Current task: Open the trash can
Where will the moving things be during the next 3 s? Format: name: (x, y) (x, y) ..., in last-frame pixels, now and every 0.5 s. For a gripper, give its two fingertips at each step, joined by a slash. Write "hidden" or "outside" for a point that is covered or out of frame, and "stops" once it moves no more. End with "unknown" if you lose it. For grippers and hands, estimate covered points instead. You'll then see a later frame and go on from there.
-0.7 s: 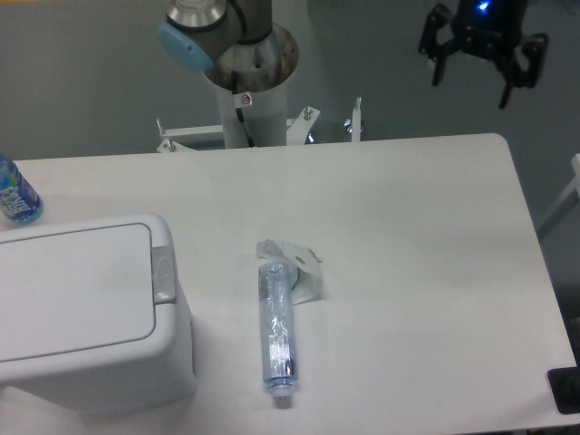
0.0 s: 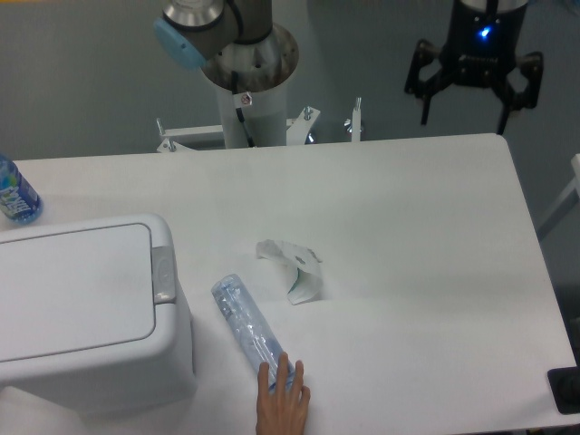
gripper: (495, 131)/(425, 122) (428, 187)/(358, 190) (312, 260)/(241, 268) (252, 287)/(180, 290) (249, 290)/(178, 292) (243, 293)/(172, 295) (243, 297)/(172, 298)

